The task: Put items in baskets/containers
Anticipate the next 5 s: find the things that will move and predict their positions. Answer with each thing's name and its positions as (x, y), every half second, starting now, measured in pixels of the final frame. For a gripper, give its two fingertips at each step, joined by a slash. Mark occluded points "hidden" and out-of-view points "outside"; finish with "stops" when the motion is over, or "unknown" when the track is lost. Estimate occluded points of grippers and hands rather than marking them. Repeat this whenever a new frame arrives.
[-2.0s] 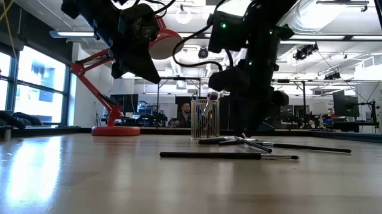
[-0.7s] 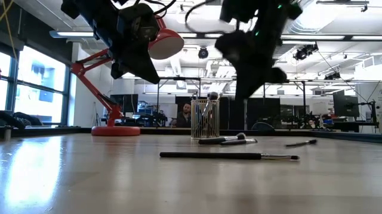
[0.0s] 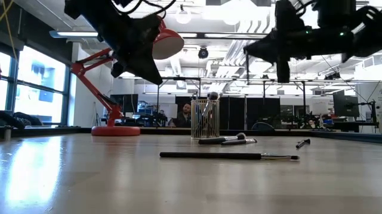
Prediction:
small thin black makeup brush: (247, 66) (220, 66) (207, 90) (205, 109) (204, 117) stops
robot's left gripper: (162, 83)/(162, 83) (163, 88)/(163, 88) (163, 89)/(163, 89) (163, 89)/(163, 89) (168, 80)/(168, 80) (179, 78)/(179, 78) (197, 73)/(197, 73) (203, 84)/(203, 84) (203, 85)/(203, 85) (202, 82)/(202, 82) (213, 74)/(213, 74)
robot's right gripper: (243, 51)/(244, 51) (215, 42)/(215, 43) (201, 82)/(202, 83) (202, 62)/(202, 65) (221, 46)/(221, 47) (272, 59)/(272, 59) (323, 113)/(323, 113) (326, 135)/(319, 135) (324, 146)/(310, 142) (302, 166)/(294, 162) (291, 164)/(291, 164)

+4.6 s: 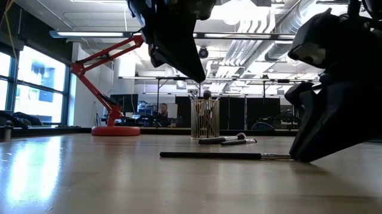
long black eyeshadow brush with silver ferrule: (229, 156) (231, 155) (226, 152) (213, 146) (200, 140) (193, 137) (190, 136) (186, 117) (176, 69) (182, 51) (202, 73)
robot's left gripper: (203, 82)/(203, 82) (215, 73)/(215, 73) (216, 92)/(220, 88) (186, 159)/(188, 158) (180, 161)/(179, 164) (176, 164)/(173, 166) (174, 166)/(173, 166) (181, 157)/(181, 157) (177, 92)/(177, 91) (192, 40)/(192, 39) (207, 71)/(207, 70)
robot's right gripper: (300, 166)/(294, 163) (290, 160)/(290, 160) (290, 159)/(290, 158) (283, 155)/(283, 155) (269, 132)/(269, 132) (248, 124)/(248, 124) (247, 123)/(247, 123) (299, 99)/(294, 103) (313, 79)/(310, 83) (286, 100)/(286, 101) (272, 94)/(272, 95)

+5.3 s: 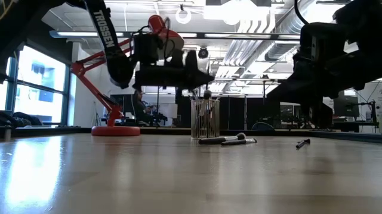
small thin black makeup brush: (204, 117) (213, 117) stops
long black eyeshadow brush with silver ferrule: (208, 81) (211, 113) stops
gold wire brush holder: (205, 119) (214, 119) stops
robot's left gripper: (214, 79)/(215, 78) (220, 82)/(221, 81) (221, 68)/(222, 67) (221, 38)/(221, 37) (229, 45)/(229, 45) (216, 52)/(216, 52) (187, 79)/(187, 79) (149, 86)/(149, 86) stops
robot's right gripper: (267, 97)/(267, 97) (266, 97)/(266, 97) (267, 97)/(267, 97) (268, 97)/(268, 97) (276, 95)/(276, 95) (272, 96)/(272, 96) (288, 84)/(288, 84) (284, 105)/(284, 105) (318, 122)/(323, 121) (313, 135)/(324, 132) (304, 136)/(316, 134)

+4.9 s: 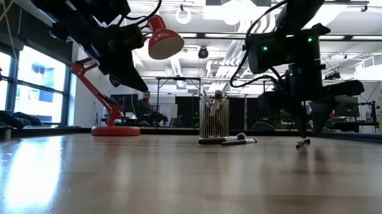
long black blending brush: (303, 143) (306, 144) (307, 144) (296, 139) (273, 108) (249, 77) (223, 62) (224, 65) (219, 82) (215, 99) (211, 113)
robot's left gripper: (148, 90)/(148, 90) (152, 86)/(152, 86) (152, 86)/(152, 86) (154, 84)/(154, 84) (161, 97)/(161, 97) (161, 98)/(161, 98) (160, 98)/(160, 98) (164, 95)/(164, 94) stops
robot's right gripper: (308, 137)/(320, 134) (296, 145)/(307, 145) (295, 149)/(297, 149) (268, 141)/(268, 141) (257, 115)/(257, 115) (237, 67)/(238, 67) (221, 43)/(221, 43) (224, 47)/(224, 47) (212, 71)/(212, 71) (212, 77)/(213, 79) (214, 55)/(218, 59)

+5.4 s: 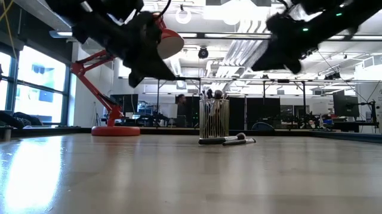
thick black powder brush: (222, 140) (222, 140) (222, 140) (223, 140) (227, 140) (222, 133) (211, 101) (199, 70) (195, 55) (203, 66) (209, 75)
medium black brush with silver ferrule: (239, 142) (239, 142) (239, 142) (239, 142) (241, 142) (244, 142) (249, 143) (254, 144) stops
robot's left gripper: (175, 79)/(175, 79) (188, 85)/(188, 85) (219, 99)/(223, 98) (224, 129)/(231, 129) (221, 150)/(225, 150) (221, 133)/(223, 133) (198, 105)/(200, 105) (198, 50)/(199, 47) (203, 61)/(204, 59) (206, 68)/(207, 67) (212, 79)/(213, 78)
robot's right gripper: (248, 67)/(250, 69) (298, 104)/(299, 105) (307, 107)/(307, 108) (315, 109)/(315, 109) (317, 109)/(317, 109) (314, 109)/(314, 109) (313, 108)/(313, 108) (306, 105)/(306, 105) (299, 106)/(299, 106) (290, 102)/(290, 102) (287, 101)/(287, 101)

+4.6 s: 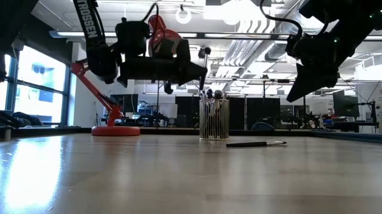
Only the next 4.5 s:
thick black powder brush: (205, 68) (210, 77) (215, 86) (224, 103) (224, 103) (221, 103) (216, 108) (214, 111) stops
robot's left gripper: (206, 71)/(207, 70) (213, 81)/(215, 80) (213, 86)/(216, 85) (213, 86)/(216, 84) (221, 66)/(223, 63) (215, 62)/(215, 61) (211, 66)/(211, 66) (213, 63)/(213, 63) (218, 69)/(218, 69) (217, 74)/(217, 74)
robot's right gripper: (289, 101)/(289, 101) (287, 101)/(287, 101) (287, 101)/(287, 101) (287, 101)/(287, 101) (273, 99)/(273, 99) (244, 104)/(244, 104) (224, 76)/(224, 76) (256, 73)/(256, 73) (294, 97)/(294, 97) (295, 134)/(290, 133)

